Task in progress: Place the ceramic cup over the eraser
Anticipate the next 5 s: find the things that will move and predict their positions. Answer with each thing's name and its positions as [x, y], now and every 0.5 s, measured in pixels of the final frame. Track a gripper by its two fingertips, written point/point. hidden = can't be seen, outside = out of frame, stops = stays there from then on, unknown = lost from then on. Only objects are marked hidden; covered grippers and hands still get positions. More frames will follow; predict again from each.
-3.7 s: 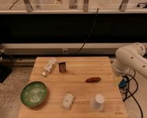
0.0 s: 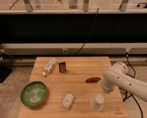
robot's right gripper: [105, 101]/[98, 84] [105, 102]/[98, 85] [104, 104]/[96, 86] [102, 106]/[94, 88] [102, 107]/[93, 89] [101, 106]/[93, 91] [98, 101]/[96, 97] [98, 100]/[96, 96] [100, 102]/[95, 92] stops

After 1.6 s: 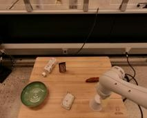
white cup: [96, 103] [97, 102] [97, 102] [97, 102] [97, 102] [97, 101] [97, 101] stops
robot's right gripper: [102, 107]/[93, 89] [102, 107]/[93, 89] [100, 105]/[94, 92] [98, 100]/[96, 98] [99, 100]/[96, 94] [100, 101]/[96, 93] [101, 102]/[95, 92] [101, 102]/[96, 93] [101, 102]/[96, 93] stops

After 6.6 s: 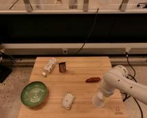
white cup: [99, 100] [97, 98] [96, 94] [89, 84] [79, 74] [72, 67] [67, 62] [62, 60] [62, 63] [61, 64] [60, 65]
robot's right gripper: [102, 99]/[99, 94] [99, 95]/[98, 94] [98, 90]/[97, 89] [89, 81]/[89, 80] [79, 71]/[79, 70] [73, 64]/[72, 63] [67, 59]/[66, 58] [63, 57]/[62, 57] [62, 60]/[61, 59] [60, 62]/[59, 61] [61, 66]/[55, 59]

